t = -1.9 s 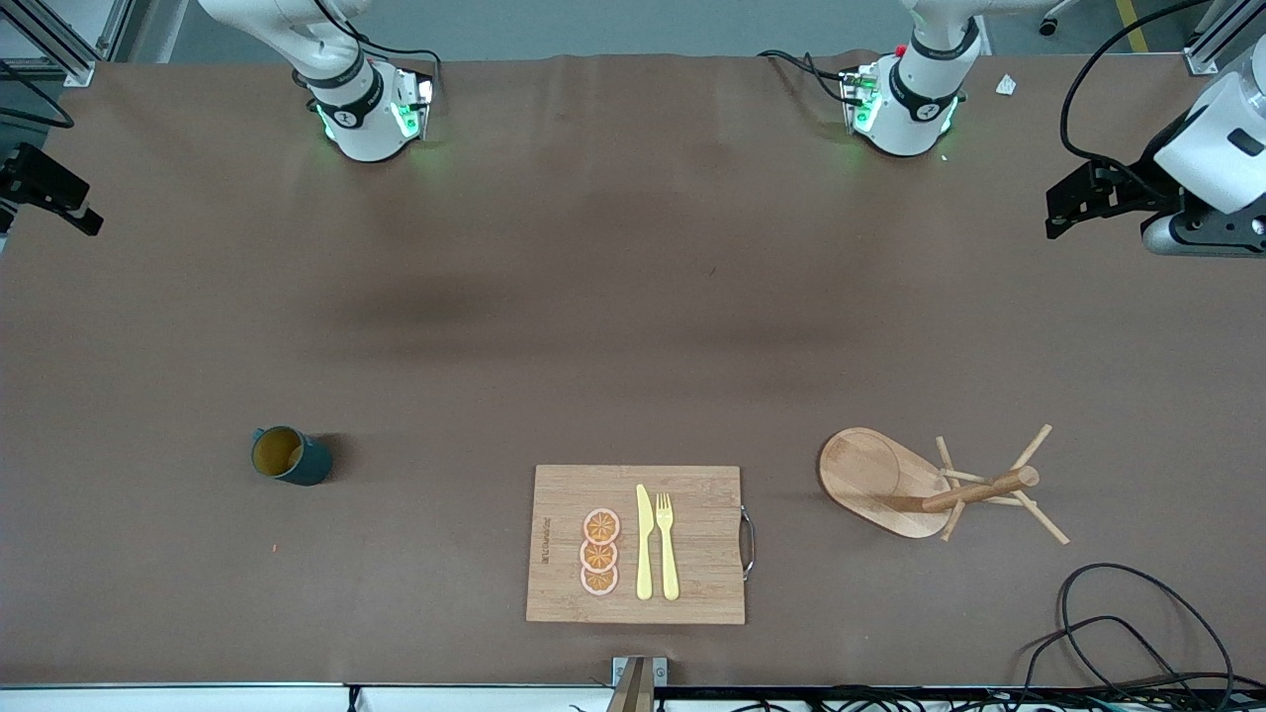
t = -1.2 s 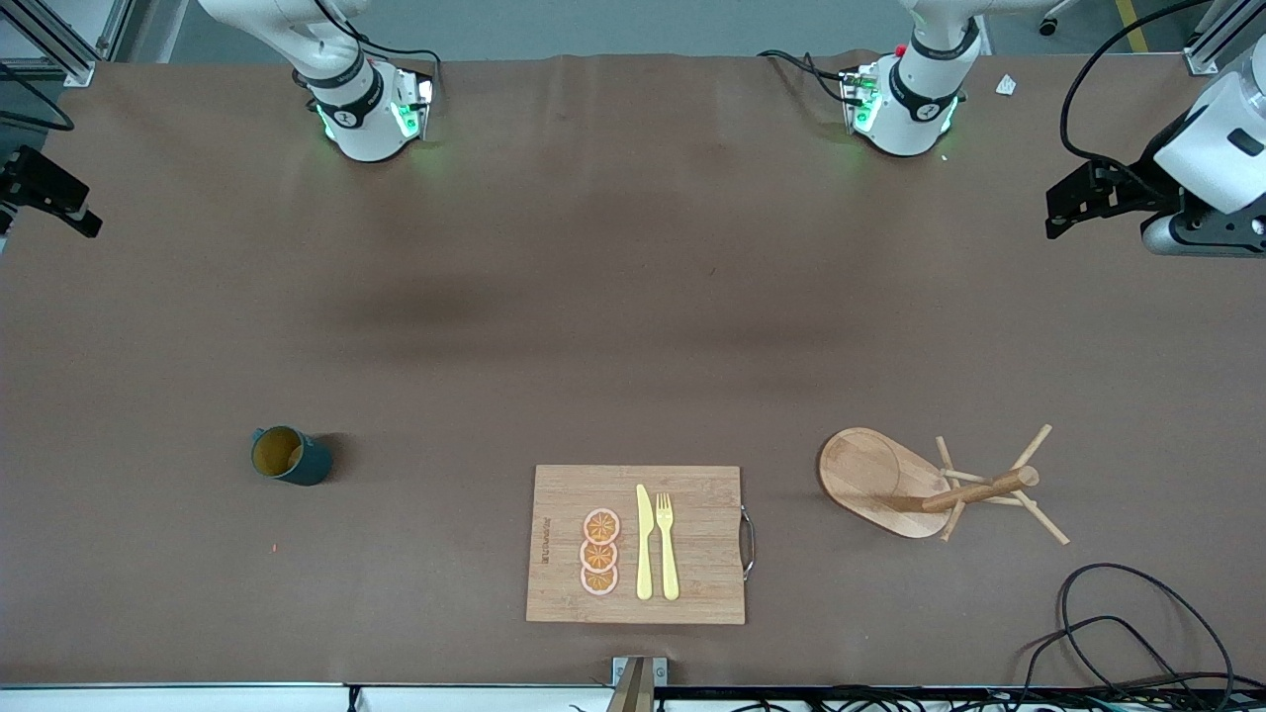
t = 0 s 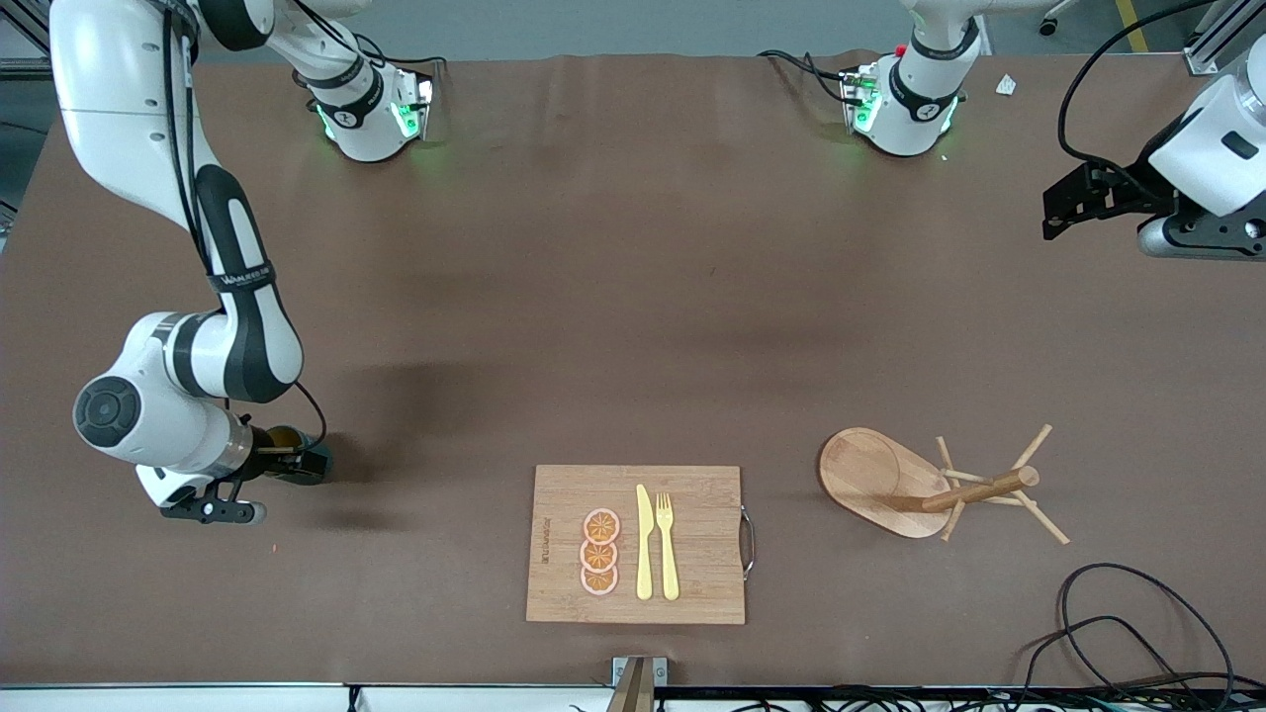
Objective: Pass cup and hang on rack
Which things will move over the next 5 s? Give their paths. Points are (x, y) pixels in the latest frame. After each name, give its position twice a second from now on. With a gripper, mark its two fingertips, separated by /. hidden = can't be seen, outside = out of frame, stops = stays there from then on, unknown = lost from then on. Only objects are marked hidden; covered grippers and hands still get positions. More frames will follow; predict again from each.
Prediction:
dark teal cup: (295, 455) (303, 447) (304, 434) (306, 431) (305, 431) (337, 434) (443, 421) (601, 386) (657, 369) (688, 360) (688, 360)
robot's left gripper: (1049, 233)/(1136, 237) (1044, 233)/(1131, 238) (1044, 233)/(1131, 238) (1044, 233)/(1131, 238) (1043, 233)/(1130, 239) (1043, 234)/(1130, 239) (1042, 233)/(1129, 239) (1039, 233)/(1126, 239) (1025, 231)/(1112, 239) (1010, 235)/(1095, 245) (967, 242)/(1049, 237)
robot's right gripper: (262, 465)/(316, 470) (283, 463)/(309, 465) (288, 446)/(327, 451) (291, 427)/(337, 436) (306, 429)/(326, 434) (320, 439)/(322, 440) (462, 414)/(465, 415) (651, 377)/(653, 378) (704, 361)/(706, 362) (685, 362)/(710, 374) (517, 404)/(576, 426)

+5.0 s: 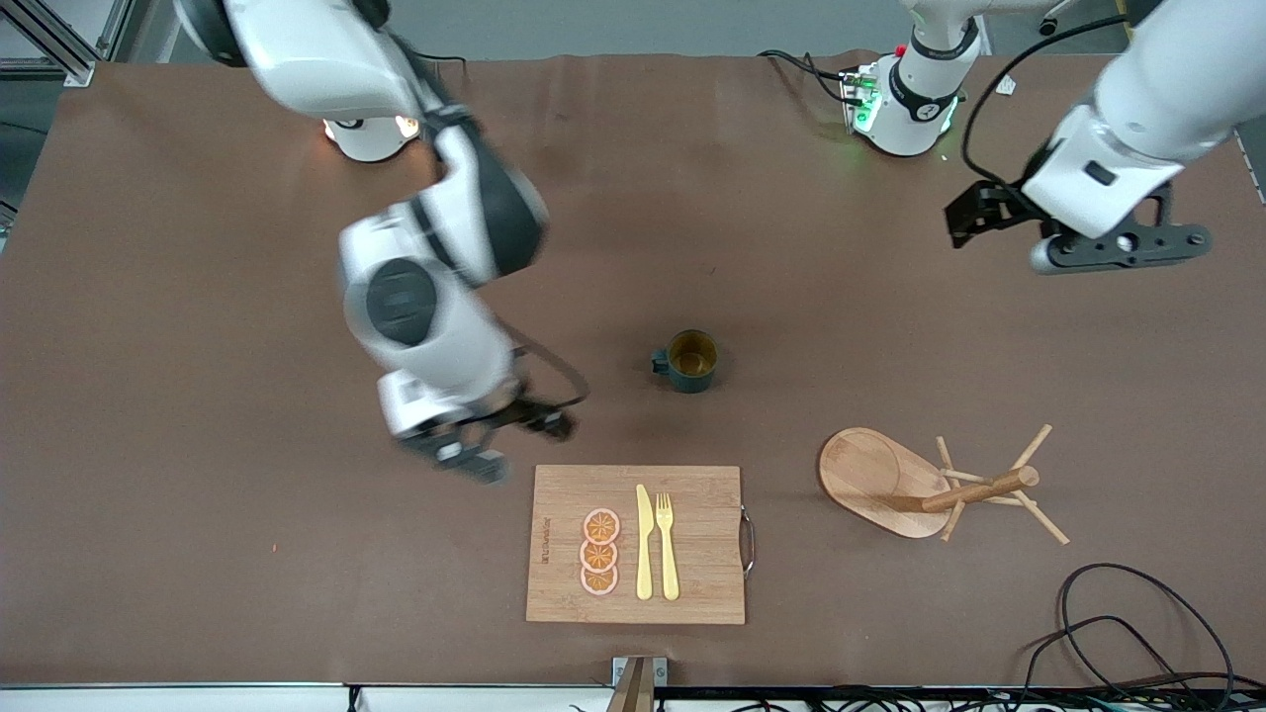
robot's left gripper: (958, 241)/(1040, 235) (804, 228)/(877, 204) (679, 233)/(737, 195) (626, 292)/(663, 246) (623, 337)/(647, 294) (632, 357)/(653, 318) (636, 387)/(659, 349) (648, 378)/(665, 340) (655, 375)/(669, 338) (661, 363)/(670, 335) (647, 349)/(660, 324)
robot's right gripper: (495, 412)/(555, 435) (233, 465)/(298, 482) (59, 409)/(132, 419) (12, 311)/(89, 320) outside/(78, 286) outside/(67, 273) stops

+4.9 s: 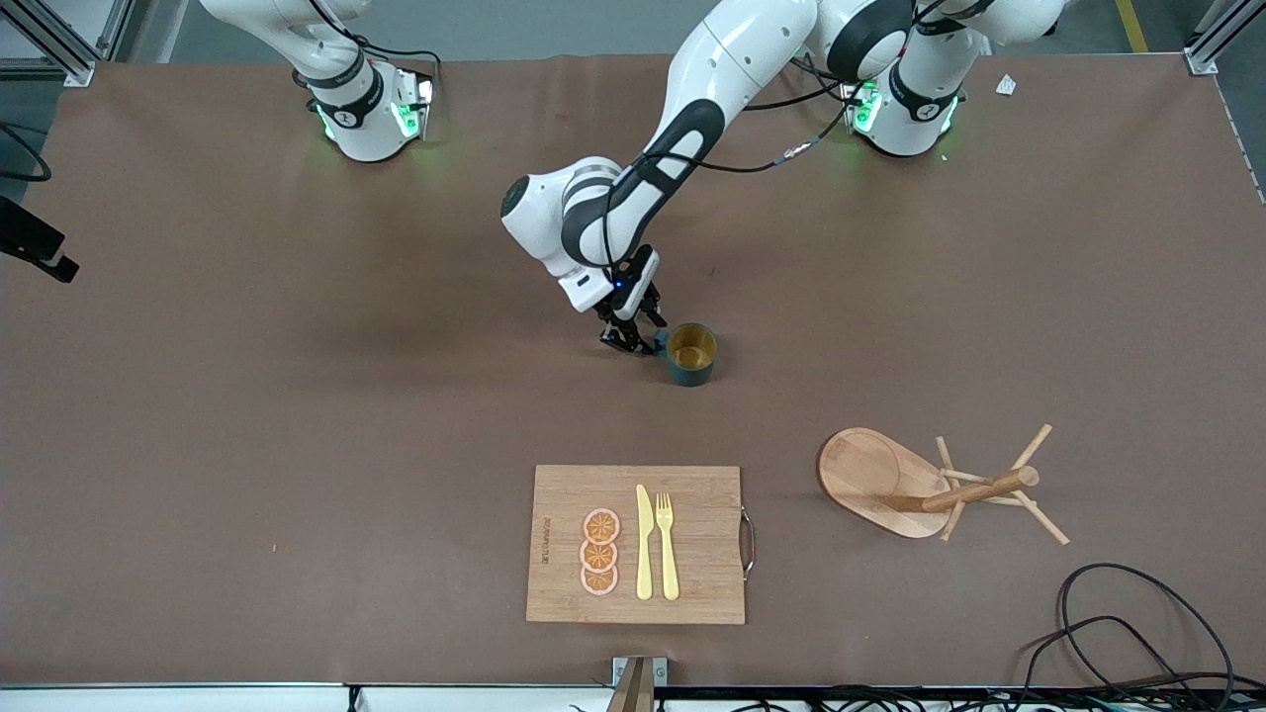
dark teal cup: (688, 354) (693, 356) (697, 357) (698, 358) (698, 358) (698, 355) (700, 349) (725, 356) (756, 366) (788, 375) (822, 385)
robot's left gripper: (649, 351)/(662, 326) (654, 346)/(668, 320) (656, 353)/(671, 327) (656, 361)/(672, 336) (660, 359)/(674, 337) (665, 350)/(670, 340) (656, 340)/(662, 330) (694, 331)/(702, 319) (733, 349)/(737, 334) (785, 368)/(785, 350) (856, 378)/(855, 359)

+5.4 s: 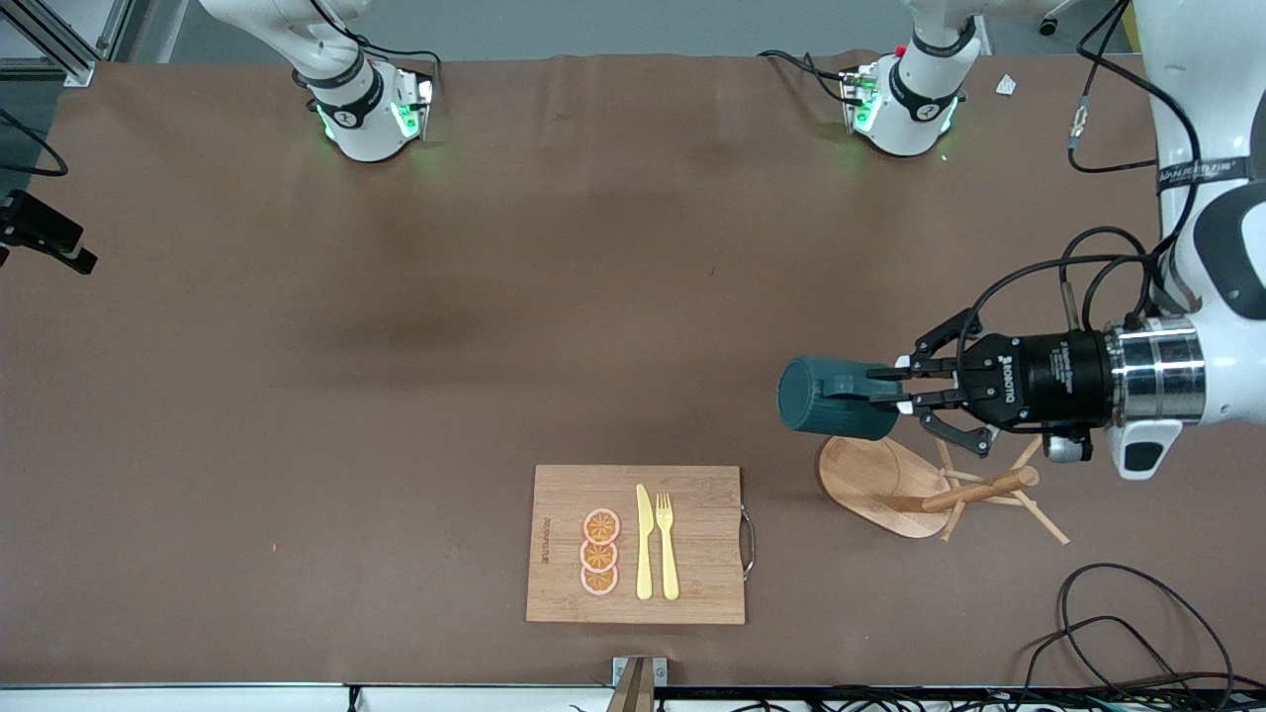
dark teal cup: (839, 398) (871, 427) (903, 455) (912, 460) (928, 467) (944, 473) stops
robot's left gripper: (870, 400)/(869, 380) (918, 441)/(916, 422) (944, 460)/(941, 442) (941, 458)/(940, 442) (951, 459)/(950, 444) (975, 467)/(973, 452) (975, 469)/(974, 454) (973, 469)/(972, 454) (978, 470)/(976, 456) (981, 484)/(977, 444) (997, 470)/(997, 406)

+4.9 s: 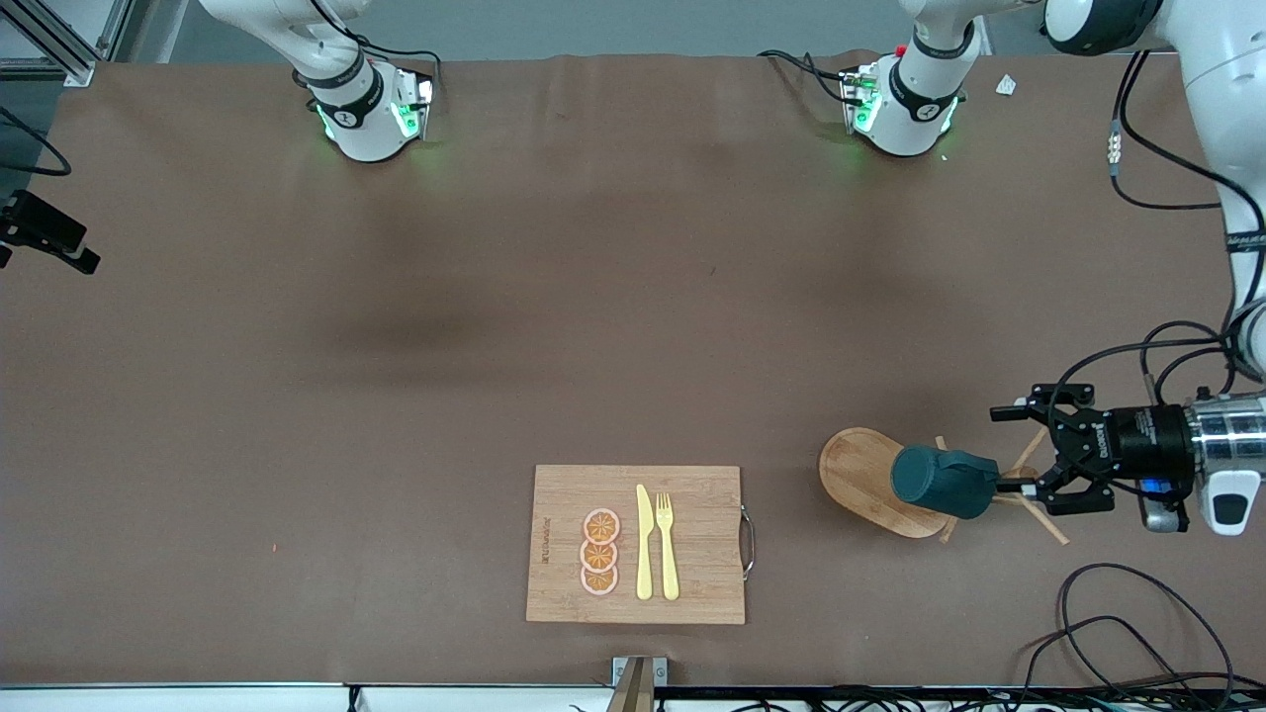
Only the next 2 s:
robot's left gripper: (998, 483)/(992, 418) (962, 380)/(1000, 331) (1006, 301)/(1084, 282) (1025, 287)/(1110, 279) (1035, 256)/(1120, 245)

